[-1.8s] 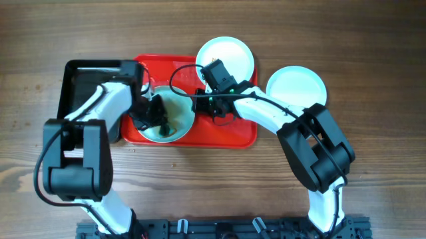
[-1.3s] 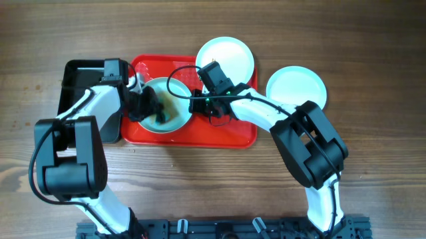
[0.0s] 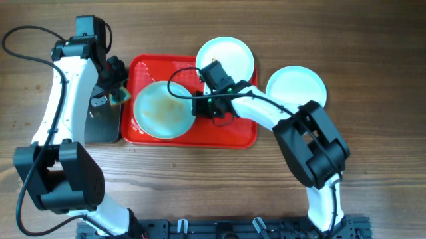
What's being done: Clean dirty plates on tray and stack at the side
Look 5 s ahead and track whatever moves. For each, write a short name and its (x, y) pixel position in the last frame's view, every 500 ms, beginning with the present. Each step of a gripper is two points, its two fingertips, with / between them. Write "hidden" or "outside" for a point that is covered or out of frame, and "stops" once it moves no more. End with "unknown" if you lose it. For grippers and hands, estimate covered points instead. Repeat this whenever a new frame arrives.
light blue plate: (164, 110) (177, 80) (190, 56) (197, 47) (202, 63) (251, 73) (294, 81) (296, 92) stops
light blue plate: (225, 64) (225, 64) (225, 64) (225, 64) (225, 64) (225, 64) (225, 64) (225, 64) (219, 72) (206, 88) (184, 106)
robot's right gripper: (195, 111)/(196, 111) (225, 72)/(226, 72) (213, 61)/(213, 61) (217, 52)/(218, 52) (215, 79)/(216, 79) (284, 66)/(284, 66) (329, 99)/(329, 99) (268, 69)/(290, 75) (243, 80)/(255, 84) (226, 98)/(227, 99) (196, 80)/(212, 78)

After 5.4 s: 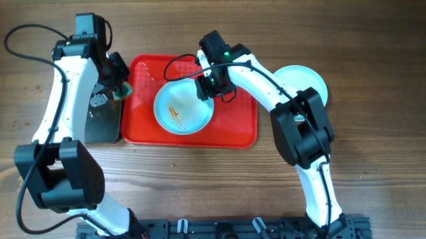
light blue plate: (184, 106) (178, 98) (178, 98) (177, 99) (178, 94) (175, 98) (177, 101) (177, 99) (176, 98) (176, 97) (175, 95)
green and yellow sponge: (122, 91) (129, 94) (149, 90) (160, 103) (171, 105) (169, 104) (175, 109) (175, 108) (176, 106) (184, 105) (163, 93)
robot's left gripper: (118, 81)/(118, 81) (124, 85)/(124, 85) (151, 77)/(151, 77) (162, 96)/(162, 96) (173, 90)/(173, 90) (161, 99)/(161, 99) (181, 94)/(181, 94) (151, 96)/(151, 96) (170, 102)/(170, 102) (187, 97)/(188, 97) (159, 87)/(159, 86)
robot's right gripper: (199, 96)/(211, 93) (206, 100)/(206, 100) (205, 100)/(205, 100) (204, 99)/(205, 99) (205, 97)/(205, 97) stops

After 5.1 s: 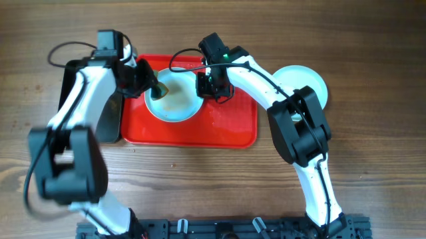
light blue plate: (174, 94) (182, 97) (206, 80) (216, 66) (210, 81) (206, 95) (205, 99) (209, 90) (221, 70) (233, 74) (270, 72)
green and yellow sponge: (159, 91) (140, 99) (136, 101) stops
robot's left gripper: (155, 82)/(155, 82) (132, 90)/(132, 90) stops
robot's right gripper: (201, 96)/(203, 96) (204, 97)/(205, 97) (234, 69)/(234, 69) (226, 66)/(226, 66) (221, 68)/(221, 68) (235, 82)/(235, 82) (222, 100)/(233, 98) (237, 86)/(238, 86) (239, 68)/(239, 68) (248, 72)/(248, 72) (314, 72)/(315, 72)

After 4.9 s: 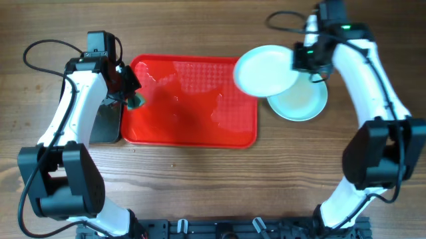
light blue plate: (267, 70) (281, 81) (293, 90) (297, 93) stops
green and yellow sponge: (135, 102) (135, 102) (135, 102) (130, 106) (94, 109) (78, 109) (77, 104) stops
robot's left gripper: (131, 92)/(131, 92) (130, 92)/(131, 92) (131, 92)/(131, 92) (126, 96)/(126, 96) (74, 97)/(85, 91) (71, 99)/(100, 80) (72, 84)/(104, 65) stops
robot's right gripper: (301, 67)/(302, 67) (318, 98)/(318, 98) (321, 100)/(322, 100) (316, 92)/(325, 96) (291, 83)/(302, 86) (292, 75)/(305, 77) (309, 82)/(338, 96) (314, 90)/(354, 87) (292, 128)/(327, 121) stops

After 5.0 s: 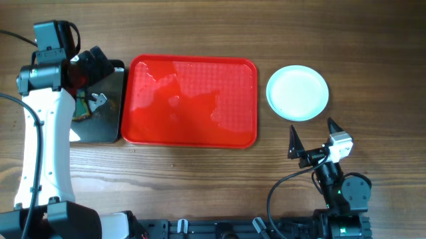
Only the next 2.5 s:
robot's left gripper: (73, 84)/(104, 65) (72, 86)/(106, 67) (81, 115)/(113, 98) (88, 128)/(120, 117) (95, 133)/(127, 124) (95, 133)/(127, 124)

